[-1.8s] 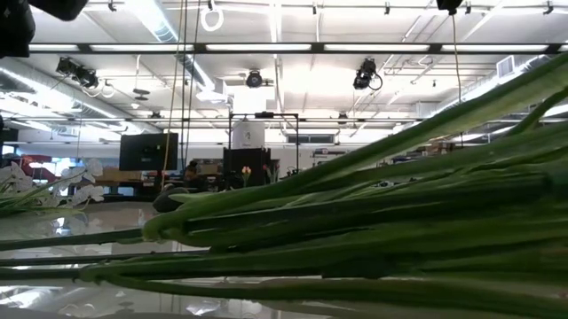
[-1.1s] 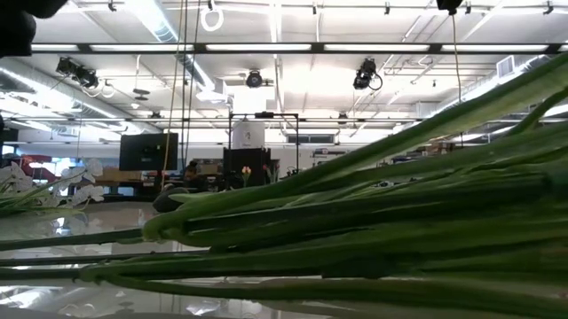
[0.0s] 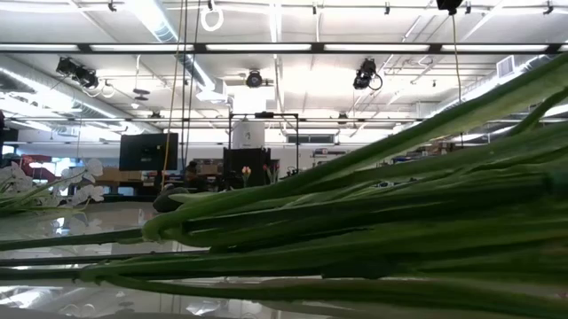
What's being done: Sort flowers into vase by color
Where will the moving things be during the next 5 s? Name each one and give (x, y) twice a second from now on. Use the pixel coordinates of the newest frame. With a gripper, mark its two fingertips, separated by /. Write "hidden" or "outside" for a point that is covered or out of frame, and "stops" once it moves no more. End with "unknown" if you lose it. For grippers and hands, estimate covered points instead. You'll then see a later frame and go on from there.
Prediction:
white orchid sprig: (40, 191) (40, 191) (40, 191) (40, 191) (40, 191) (40, 191) (41, 191) (46, 190) (71, 168) (117, 116) (162, 63)
robot's left gripper: outside (198, 34)/(195, 19) (220, 80)/(226, 68) (195, 111)/(204, 104) (141, 119)/(154, 116) (65, 126)/(93, 128) outside/(42, 184) outside/(18, 219) (38, 213)/(47, 213) (116, 191)/(120, 190) (185, 101)/(187, 99)
robot's right gripper: outside outside outside outside outside (403, 4)/(405, 12) (407, 14)/(409, 24) (408, 14)/(410, 25) (408, 13)/(409, 24) (409, 3)/(409, 16) (409, 1)/(409, 14)

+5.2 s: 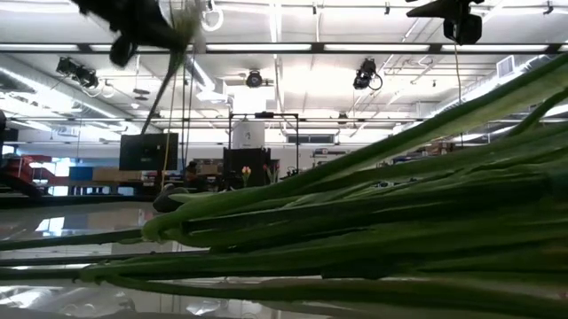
white orchid sprig: (180, 43) (144, 12) (116, 9) hidden hidden hidden hidden hidden hidden (15, 35) hidden
robot's left gripper: (187, 50)/(188, 48) outside outside outside outside outside outside outside outside outside outside

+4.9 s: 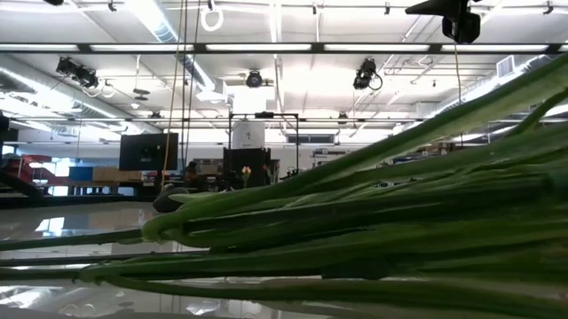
robot's left gripper: outside outside outside outside outside outside outside outside outside outside (271, 107)/(293, 73)

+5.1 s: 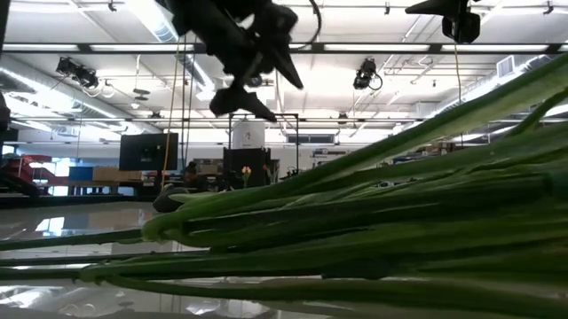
white orchid sprig: hidden hidden hidden hidden hidden hidden (329, 138) (343, 68) (317, 33) (270, 27) (173, 21)
robot's left gripper: (277, 121)/(302, 88) (290, 152)/(319, 125) (279, 180)/(315, 157) (251, 208)/(297, 190) (254, 221)/(281, 213) (287, 209)/(289, 209) (333, 144)/(334, 143) (338, 65)/(339, 63) outside outside outside
robot's right gripper: outside/(408, 11) outside/(408, 11) outside/(404, 8) outside/(403, 7) outside outside outside outside outside stops

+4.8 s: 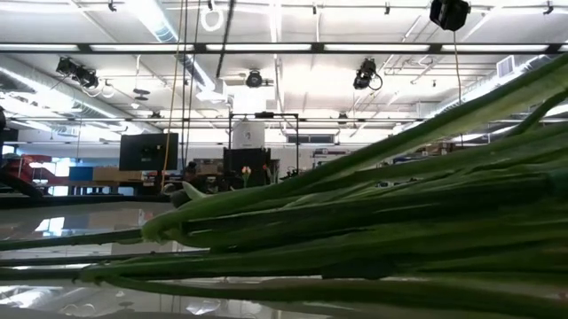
white orchid sprig: (227, 27) (91, 13) hidden hidden hidden hidden hidden hidden hidden (11, 4) (13, 5)

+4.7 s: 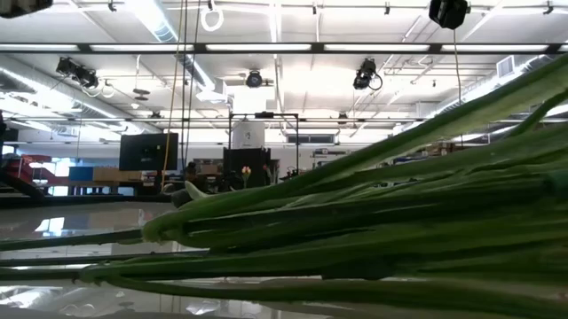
robot's left gripper: outside outside outside outside (282, 90)/(294, 60) (269, 127)/(290, 109) (261, 132)/(281, 118) (263, 132)/(278, 118) (258, 133)/(271, 119) (252, 138)/(265, 123) (256, 135)/(269, 120)
robot's right gripper: outside outside outside outside outside outside/(393, 6) (454, 135)/(468, 138) (502, 157)/(523, 155) (527, 201)/outside (488, 195)/(533, 195) (479, 211)/(519, 210)

